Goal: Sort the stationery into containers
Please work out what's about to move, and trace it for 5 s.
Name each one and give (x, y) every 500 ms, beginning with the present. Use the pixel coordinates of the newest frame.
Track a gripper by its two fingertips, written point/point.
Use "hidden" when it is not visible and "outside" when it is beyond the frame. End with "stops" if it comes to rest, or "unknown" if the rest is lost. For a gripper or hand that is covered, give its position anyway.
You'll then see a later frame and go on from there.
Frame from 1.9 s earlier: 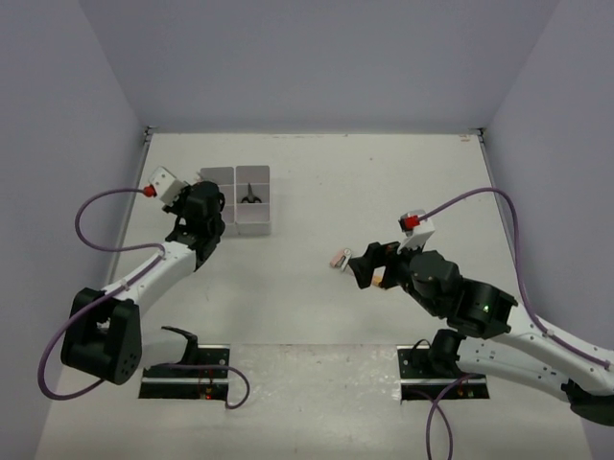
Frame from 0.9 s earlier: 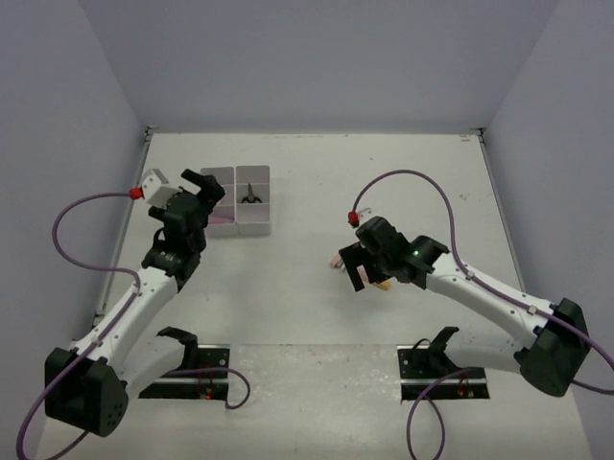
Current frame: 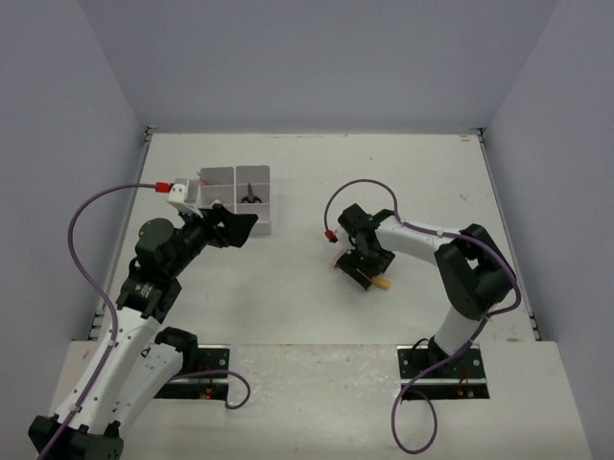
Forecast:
orange highlighter: (374, 280) (371, 273) (362, 238) (342, 239) hidden (230, 194) hidden (221, 216) stops
robot's left gripper: (228, 210)/(255, 215) (229, 213)/(257, 219) (278, 221)/(293, 230) (318, 218)/(334, 224) (338, 218)/(340, 219) (242, 176)/(245, 174) (182, 188)/(185, 185) (191, 201)/(195, 197) (189, 201)/(208, 178) (190, 198)/(220, 189) (193, 226)/(227, 226)
robot's right gripper: (367, 289)/(382, 272) (371, 284)/(375, 279) (361, 236)/(368, 233) (336, 245)/(344, 242) (329, 247)/(336, 244) (355, 249)/(387, 239) (356, 259)/(387, 247) (359, 260)/(390, 247) (339, 260)/(371, 249) (322, 244)/(354, 249) (325, 250)/(350, 259)

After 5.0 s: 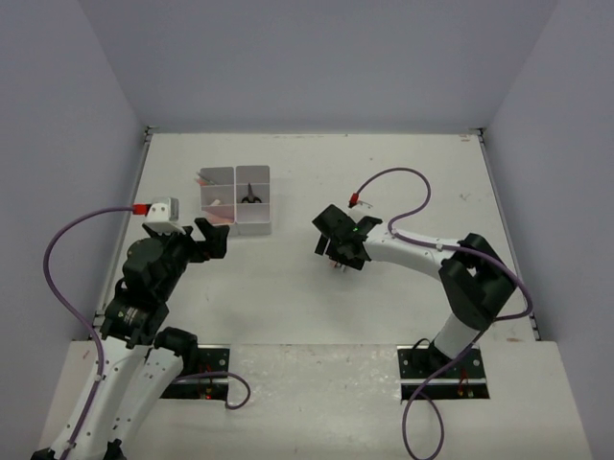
small pink stapler: (341, 259) (331, 261) (304, 261) (280, 260) (281, 252) (274, 255) (276, 253) (278, 251) (259, 214) (249, 193) (257, 201)
robot's left gripper: (193, 226)/(227, 226) (196, 227)/(229, 228) (199, 227)/(232, 228) (264, 255)/(278, 248) (263, 247)/(278, 242) (269, 240)/(279, 239) (281, 249)/(287, 251) (280, 244)/(285, 246) (264, 209)/(272, 211) (259, 184)/(264, 191) (263, 199)/(267, 206)
robot's right gripper: (326, 251)/(350, 260) (336, 259)/(345, 263) (313, 256)/(323, 256) (279, 266)/(288, 260) (280, 260)/(290, 254) (280, 273)/(288, 266) (276, 267)/(285, 260) (275, 265)/(290, 255) (307, 269)/(340, 253) (337, 267)/(369, 252) (348, 269)/(379, 254)

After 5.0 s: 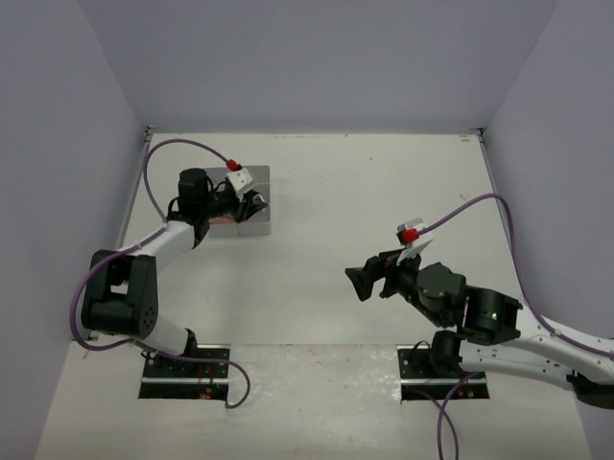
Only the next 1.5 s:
small pink stapler: (257, 200) (258, 208) (260, 212) (261, 215)
robot's left gripper: (262, 197)/(266, 203) (262, 204)/(266, 210) (258, 197)/(267, 210) (205, 157)/(239, 172)
robot's right gripper: (347, 268)/(379, 253) (350, 271)/(381, 255) (351, 270)/(383, 255) (365, 259)/(401, 249)

